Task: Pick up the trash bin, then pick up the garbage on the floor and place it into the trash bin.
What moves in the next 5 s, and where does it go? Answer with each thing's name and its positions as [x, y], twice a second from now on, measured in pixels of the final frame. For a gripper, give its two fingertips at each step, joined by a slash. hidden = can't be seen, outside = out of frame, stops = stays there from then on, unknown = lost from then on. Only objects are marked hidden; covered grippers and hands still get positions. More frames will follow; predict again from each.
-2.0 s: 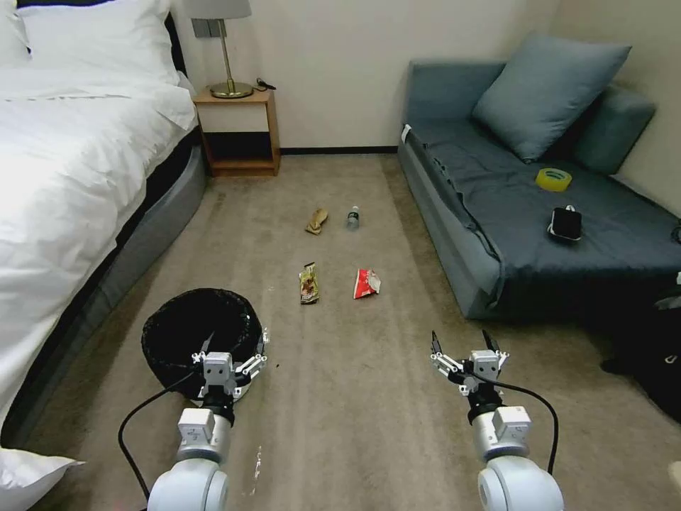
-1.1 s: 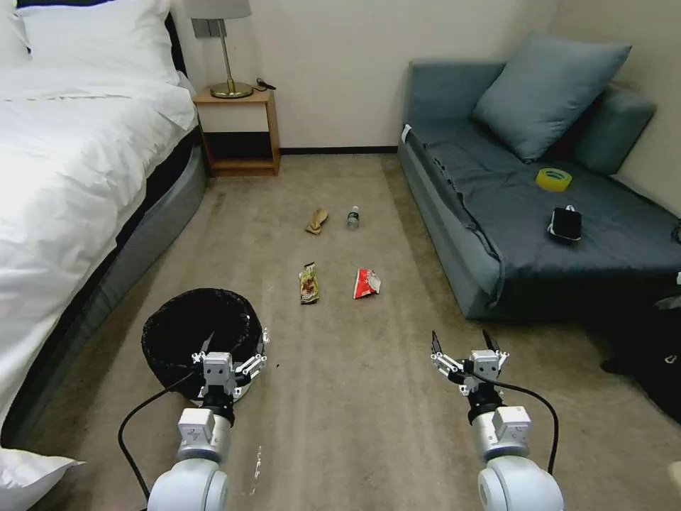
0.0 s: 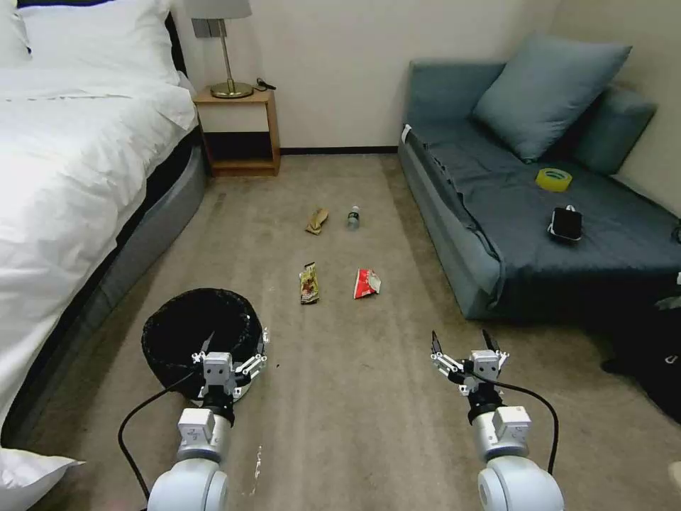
trash bin with black liner: [203, 347] [203, 347] [203, 347] [203, 347] [203, 347] [203, 347] [203, 347] [202, 348] [203, 348] [201, 341] [190, 334]
robot's left gripper: [214, 337]/[262, 339] [214, 337]/[262, 339] [166, 313]/[223, 307] [106, 340]/[162, 322] [95, 338]/[146, 317] [120, 352]/[164, 332] [134, 354]/[175, 335] [141, 358]/[173, 342] [153, 354]/[163, 349] [156, 351]/[158, 350] [123, 322]/[125, 321]
robot's right gripper: [484, 334]/[435, 336] [484, 334]/[435, 336] [552, 282]/[491, 275] [552, 281]/[491, 273] [545, 278]/[485, 272] [545, 278]/[486, 271] [543, 277]/[484, 270] [541, 277]/[484, 270] [543, 276]/[485, 269] [547, 276]/[487, 269] [563, 261]/[504, 252]

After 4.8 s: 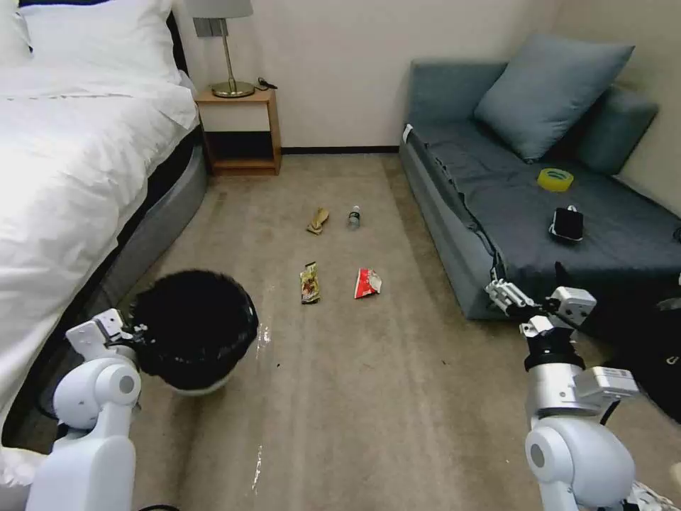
trash bin with black liner: [194, 332] [184, 337] [182, 336] [181, 334] [178, 333] [176, 330] [180, 326] [183, 321] stops
red and white wrapper: [367, 283] [367, 283] [368, 296] [369, 310] [373, 345] [376, 375] [377, 384] [377, 394] [378, 400] stops
gold and brown snack wrapper: [309, 284] [309, 284] [308, 297] [308, 310] [304, 345] [301, 376] [300, 386] [299, 396] [298, 402] stops
small plastic bottle with green label: [353, 218] [353, 218] [354, 226] [355, 234] [357, 255] [358, 273] [358, 278] [358, 283] stops
robot's left gripper: [140, 329]/[141, 328] [125, 332]/[127, 331] [125, 334]/[127, 333] [124, 332]/[126, 331] [116, 328]/[118, 327] [115, 329]/[117, 328] [116, 329]/[118, 328] [117, 328]/[119, 327] [123, 312]/[125, 311] stops
robot's right gripper: [557, 267]/[498, 258] [562, 259]/[503, 250] [555, 258]/[497, 251] [553, 260]/[495, 253] [547, 262]/[489, 256] [543, 263]/[486, 258] [535, 264]/[479, 260] [518, 268]/[464, 264] [405, 355]/[367, 349] [399, 385]/[363, 388] [401, 393]/[367, 398]

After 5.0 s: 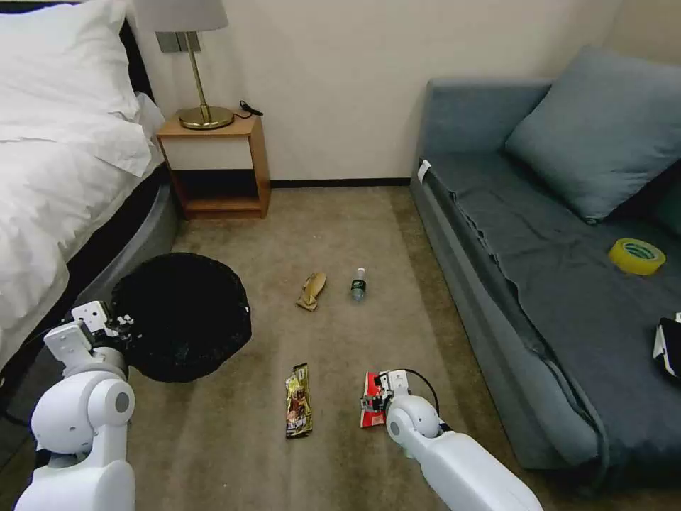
trash bin with black liner: [181, 317] [179, 316] [180, 315] [184, 319] [194, 325] [200, 329] [204, 328] [197, 327] [190, 327] stops
red and white wrapper: [378, 400] [380, 401] [384, 402] [385, 364] [283, 317] [212, 313] [214, 343] [215, 346] [208, 346] stops
robot's left gripper: [120, 314]/[122, 313] [118, 313]/[120, 312] [120, 312]/[122, 311] [123, 315]/[125, 314] [140, 320]/[142, 319] [145, 325]/[147, 325] [149, 323]/[151, 323] [139, 322]/[141, 321] [129, 323]/[131, 322] stops
robot's right gripper: [401, 393]/[367, 398] [401, 394]/[379, 398] [394, 396]/[389, 397] [394, 364]/[394, 364] [280, 262]/[280, 262] [221, 302]/[220, 302] [226, 309]/[204, 316] [299, 218]/[252, 229] [494, 206]/[433, 214] [527, 275]/[462, 274] [512, 275]/[450, 277]

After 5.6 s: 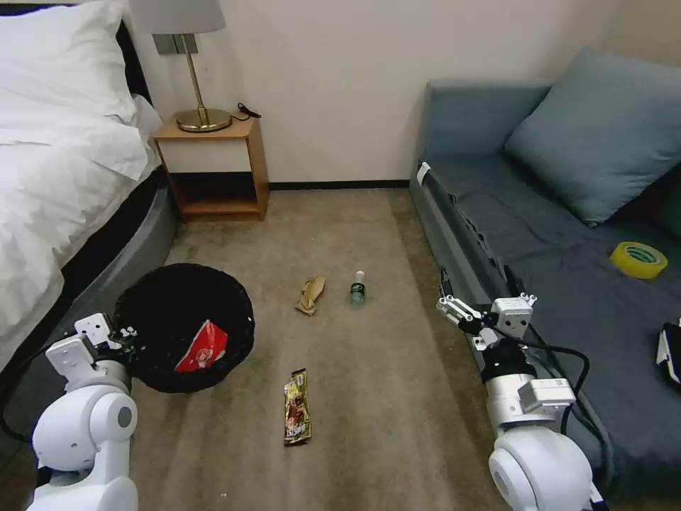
trash bin with black liner: [184, 328] [184, 326] [183, 327] [177, 335] [177, 337] [178, 339] [177, 341] [177, 343] [177, 343] [179, 344] [185, 341]
red and white wrapper: [203, 347] [203, 346] [202, 346] [197, 354] [197, 356] [198, 358] [197, 360] [196, 361] [196, 361] [197, 361] [202, 359]
gold and brown snack wrapper: [297, 409] [297, 417] [297, 417] [297, 417] [297, 417] [297, 417] [297, 416] [298, 414] [299, 410] [306, 387] [325, 334]
robot's left gripper: [124, 326]/[126, 325] [126, 323]/[128, 322] [126, 322]/[128, 321] [116, 333]/[118, 332] [117, 335]/[119, 334] [118, 339]/[120, 338] [117, 340]/[119, 339] [117, 342]/[119, 341] [117, 342]/[119, 342] [119, 343]/[121, 342] [126, 339]/[128, 338]
robot's right gripper: [505, 270]/[445, 273] [483, 269]/[428, 270] [414, 293]/[373, 293] [351, 352]/[317, 362] [339, 397]/[307, 414] [330, 411]/[299, 430] [328, 416]/[296, 437] [319, 419]/[300, 431] [309, 421]/[308, 422] [307, 399]/[307, 399] [352, 320]/[352, 320]

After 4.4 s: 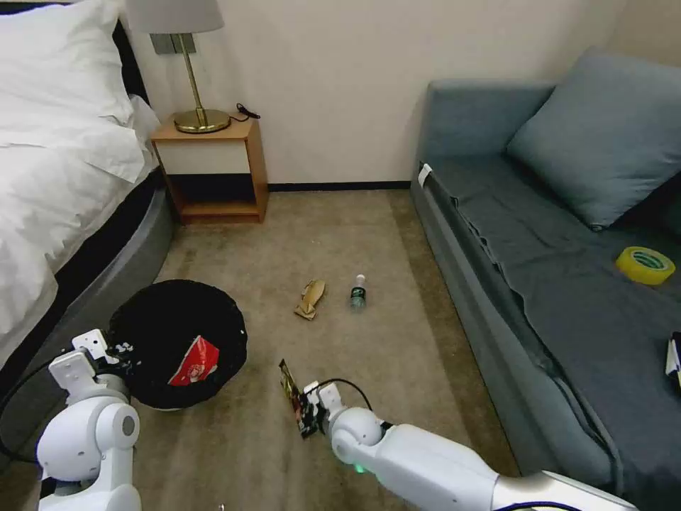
trash bin with black liner: [178, 345] [184, 341] [190, 341] [196, 341] [195, 342] [190, 344] [185, 347] [186, 349] [188, 346] stops
red and white wrapper: [196, 362] [201, 359] [206, 359] [211, 360] [211, 360] [209, 361] [207, 362] [208, 364] [211, 361] stops
gold and brown snack wrapper: [298, 400] [336, 335] [279, 331] [222, 326] [196, 334] [191, 349] [186, 364] [186, 370] [188, 368] stops
small plastic bottle with green label: [358, 294] [358, 294] [358, 294] [358, 294] [358, 294] [358, 294] [358, 294] [358, 294] [358, 294] [358, 298] [359, 314]
robot's left gripper: [118, 343]/[120, 342] [125, 338]/[127, 337] [132, 338]/[133, 337] [140, 339]/[141, 338] [144, 339]/[145, 338] [141, 337]/[143, 336] [126, 345]/[128, 344] stops
robot's right gripper: [306, 407]/[306, 408] [347, 339]/[347, 339] [305, 286]/[305, 286] [219, 322]/[219, 323] [219, 336]/[207, 341] [283, 256]/[245, 267] [508, 187]/[441, 202] [531, 261]/[465, 259] [518, 263]/[455, 263] [506, 263]/[444, 265] [496, 264]/[436, 267]

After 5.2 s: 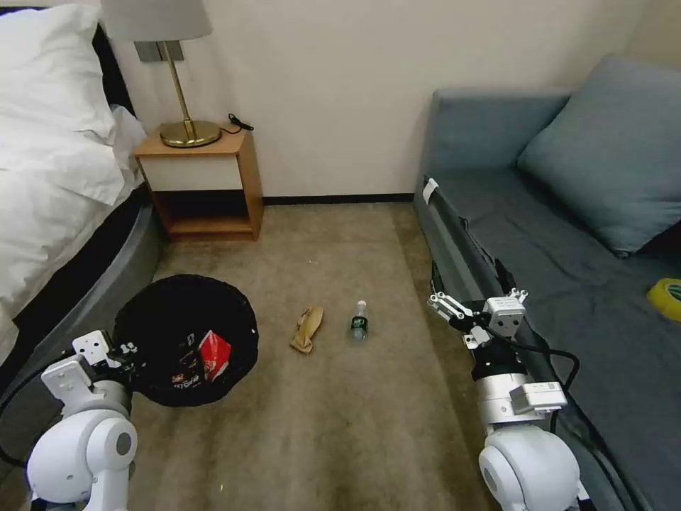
small plastic bottle with green label: [360, 324] [361, 342] [361, 340] [362, 354] [364, 378] [365, 387] [365, 387] [365, 387] [365, 387] [366, 389] [372, 392]
robot's right gripper: [496, 264]/[435, 267] [512, 265]/[452, 264] [518, 265]/[459, 263] [489, 271]/[433, 272] [473, 274]/[419, 277] [440, 281]/[393, 282] [384, 323]/[347, 325] [385, 353]/[351, 358] [393, 373]/[360, 379] [390, 379]/[359, 386] [387, 391]/[365, 397]

